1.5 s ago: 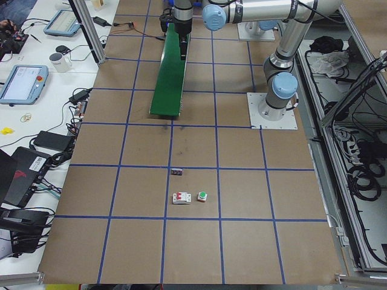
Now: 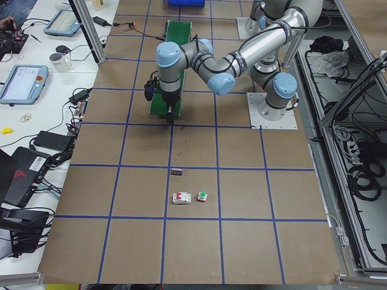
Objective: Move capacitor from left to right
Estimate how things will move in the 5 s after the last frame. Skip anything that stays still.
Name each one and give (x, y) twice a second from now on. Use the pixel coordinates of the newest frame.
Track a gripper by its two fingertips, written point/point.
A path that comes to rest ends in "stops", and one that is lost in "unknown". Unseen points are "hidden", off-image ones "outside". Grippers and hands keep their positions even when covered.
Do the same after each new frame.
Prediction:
small dark cylindrical capacitor: (177, 172) (177, 172) (177, 172) (177, 172) (177, 172) (172, 159) (165, 135) (157, 104) (155, 94) (156, 98) (157, 101)
robot's left gripper: (171, 124)/(173, 109) (169, 164)/(171, 147) (174, 177)/(176, 161) (178, 180)/(179, 164) (180, 177)/(180, 171) (179, 167)/(180, 161) (163, 130)/(164, 125) (156, 98)/(157, 93) (156, 100)/(158, 96) (159, 104)/(160, 99) (160, 105)/(161, 101)

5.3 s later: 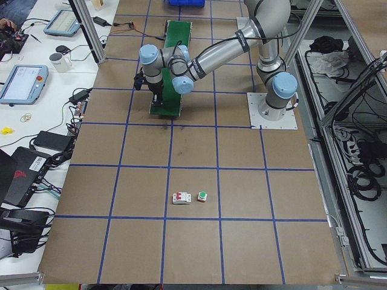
small dark cylindrical capacitor: (157, 102) (159, 93) (160, 87) (161, 84) (162, 79) (163, 72) (164, 67) (165, 63) (166, 58) (167, 55) hidden
robot's left gripper: (160, 106)/(161, 101) (158, 98)/(161, 86) (167, 79)/(169, 66) (169, 72)/(171, 61) (168, 73)/(170, 62) (168, 72)/(171, 61) (170, 76)/(172, 65) (170, 86)/(171, 73) (169, 84)/(170, 70) (167, 72)/(170, 58) (166, 70)/(170, 58)
robot's right gripper: outside outside outside (175, 15)/(175, 7) (174, 23)/(174, 17) (175, 27)/(175, 21) (174, 26)/(174, 20) (172, 25)/(173, 19) stops

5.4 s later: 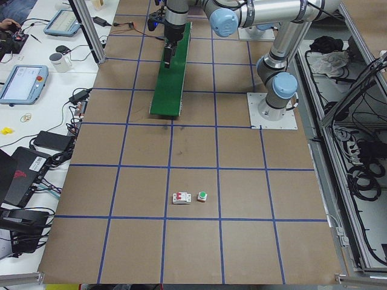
robot's left gripper: (167, 69)/(171, 57) (165, 70)/(172, 59) (164, 66)/(171, 55) (164, 66)/(171, 54) (164, 66)/(171, 55) (163, 63)/(170, 51) (163, 61)/(171, 49) (164, 60)/(171, 48) (163, 58)/(170, 47) (166, 56)/(171, 43) (173, 58)/(174, 46)
robot's right gripper: (170, 29)/(170, 22) (170, 30)/(170, 24) (170, 32)/(170, 25) (170, 34)/(170, 28) (172, 32)/(172, 29) (167, 6)/(167, 3) outside outside outside outside outside

